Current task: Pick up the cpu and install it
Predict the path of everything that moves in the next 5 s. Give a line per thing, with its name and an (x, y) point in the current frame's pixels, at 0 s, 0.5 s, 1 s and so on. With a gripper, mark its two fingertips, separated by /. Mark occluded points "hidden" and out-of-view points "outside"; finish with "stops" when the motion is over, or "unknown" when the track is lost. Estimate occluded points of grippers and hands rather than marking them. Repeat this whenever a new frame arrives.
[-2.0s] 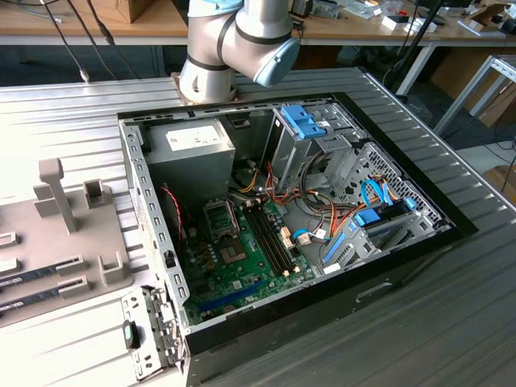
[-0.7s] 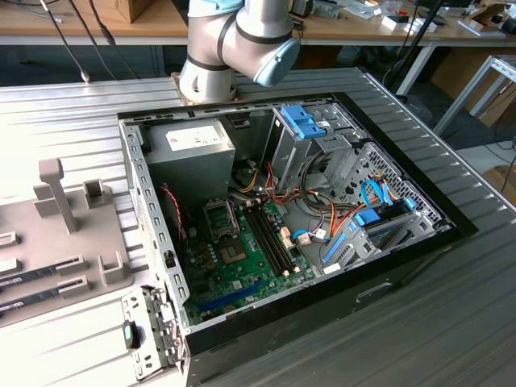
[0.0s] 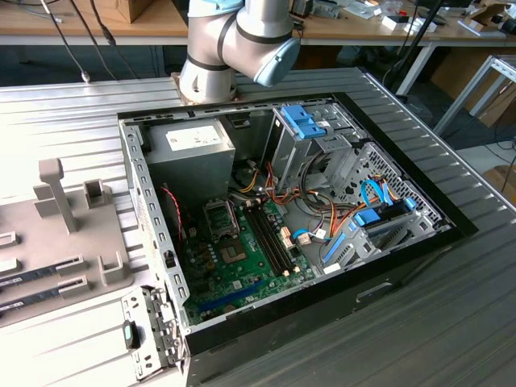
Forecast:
gripper: outside outside outside outside outside outside outside (1, 138)/outside (5, 139)/outside (10, 140)/outside (14, 140)/outside

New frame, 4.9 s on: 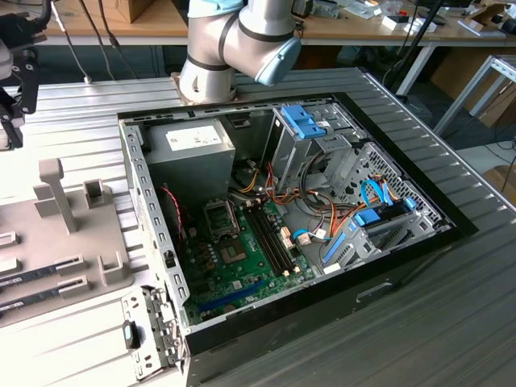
square silver CPU chip: (0, 140) (2, 141) (4, 142) (9, 143) (14, 144) (20, 145) (26, 145) (33, 146) (38, 146) (42, 146) (45, 146)
gripper: (13, 140)/outside (19, 141)/outside (24, 142)/outside (29, 143)/outside (34, 143)/outside (39, 144)/outside (45, 145)/(6, 150) (52, 146)/(13, 151) (57, 146)/(18, 151) (61, 146)/(23, 151) (65, 145)/(27, 150)

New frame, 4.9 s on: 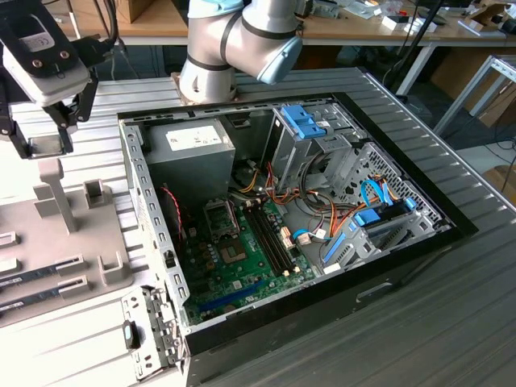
square silver CPU chip: (45, 146) (46, 146) (47, 145) (49, 145) (54, 145) (58, 144) (61, 144) (64, 144) (67, 144) (70, 143) (73, 143)
gripper: (64, 146)/(26, 151) (65, 145)/(27, 151) (65, 145)/(27, 150) (67, 145)/(29, 150) (72, 145)/(34, 150) (76, 144)/(39, 149) (79, 144)/(42, 149) (82, 144)/(46, 149) (86, 144)/(49, 149) (88, 144)/(52, 149) (91, 144)/(55, 149)

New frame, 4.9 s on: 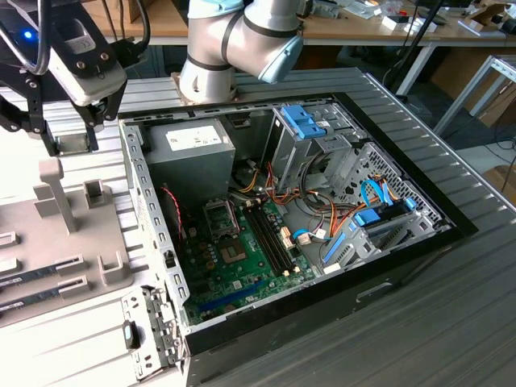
square silver CPU chip: (73, 143) (77, 143) (87, 143) (99, 143) (102, 143) (104, 143) (106, 143) (108, 143) (110, 143) (113, 142) (115, 142)
gripper: (90, 144)/(54, 149) (94, 144)/(59, 149) (97, 144)/(62, 148) (116, 144)/(82, 148) (118, 143)/(84, 148) (120, 143)/(86, 148) (121, 143)/(88, 147) (124, 143)/(91, 147) (126, 142)/(93, 147) (128, 142)/(95, 147) (131, 142)/(99, 146)

